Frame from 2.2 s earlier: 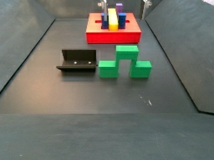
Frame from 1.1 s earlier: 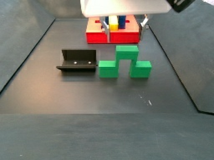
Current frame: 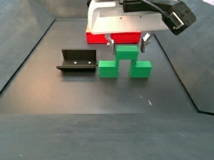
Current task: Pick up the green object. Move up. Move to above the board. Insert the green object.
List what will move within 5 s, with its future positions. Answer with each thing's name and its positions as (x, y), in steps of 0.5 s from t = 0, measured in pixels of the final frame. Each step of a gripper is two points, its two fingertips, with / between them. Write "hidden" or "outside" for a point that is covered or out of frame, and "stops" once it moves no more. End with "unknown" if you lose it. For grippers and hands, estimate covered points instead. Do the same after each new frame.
green arch-shaped block: (125, 62) (125, 62) (127, 61) (127, 59) (126, 58) (127, 57) hidden hidden hidden hidden hidden
gripper: (113, 53)/(140, 51) (114, 57)/(141, 55) (121, 56)/(133, 55) (121, 54)/(133, 53) (119, 52)/(131, 52) (120, 52)/(131, 51) (120, 33)/(133, 32) outside outside outside outside

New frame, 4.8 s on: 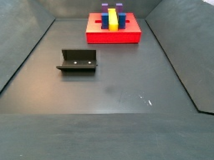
green arch-shaped block: hidden hidden hidden hidden hidden (109, 1) (108, 1) (107, 1) (109, 1) (111, 2) (113, 4)

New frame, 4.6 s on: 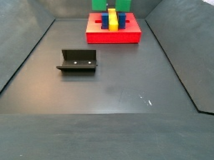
green arch-shaped block: (111, 2) (114, 4) (117, 6) (116, 7) (114, 7) (115, 9) (114, 10) (114, 11) (114, 11) (114, 11) (113, 13)
gripper: outside outside outside outside outside (110, 1)/(118, 2) (110, 4)/(118, 4) (110, 4)/(118, 5) (109, 4)/(118, 5) (110, 4)/(118, 5) (108, 8)/(116, 8)

